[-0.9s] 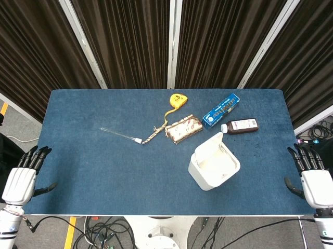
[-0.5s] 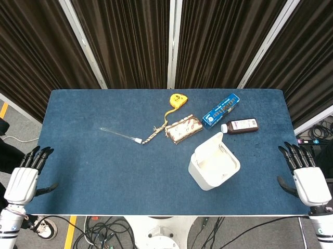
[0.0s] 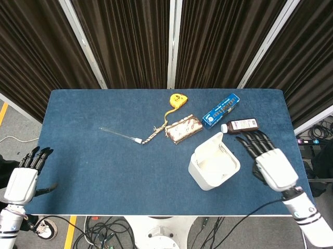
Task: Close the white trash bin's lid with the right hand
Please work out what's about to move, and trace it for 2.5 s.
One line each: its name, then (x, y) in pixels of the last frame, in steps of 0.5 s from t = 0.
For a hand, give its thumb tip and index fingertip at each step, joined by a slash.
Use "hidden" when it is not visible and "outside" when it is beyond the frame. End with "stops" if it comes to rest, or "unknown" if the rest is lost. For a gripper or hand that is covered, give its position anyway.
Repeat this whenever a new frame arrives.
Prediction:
white trash bin lid: (209, 147) (209, 147) (211, 148) (216, 152) (216, 158) (215, 162)
right robot hand: (253, 166)/(236, 137) (221, 155)/(200, 132) (214, 158)/(194, 137) (221, 164)/(202, 144) (228, 174)/(209, 155) (233, 181)/(213, 161)

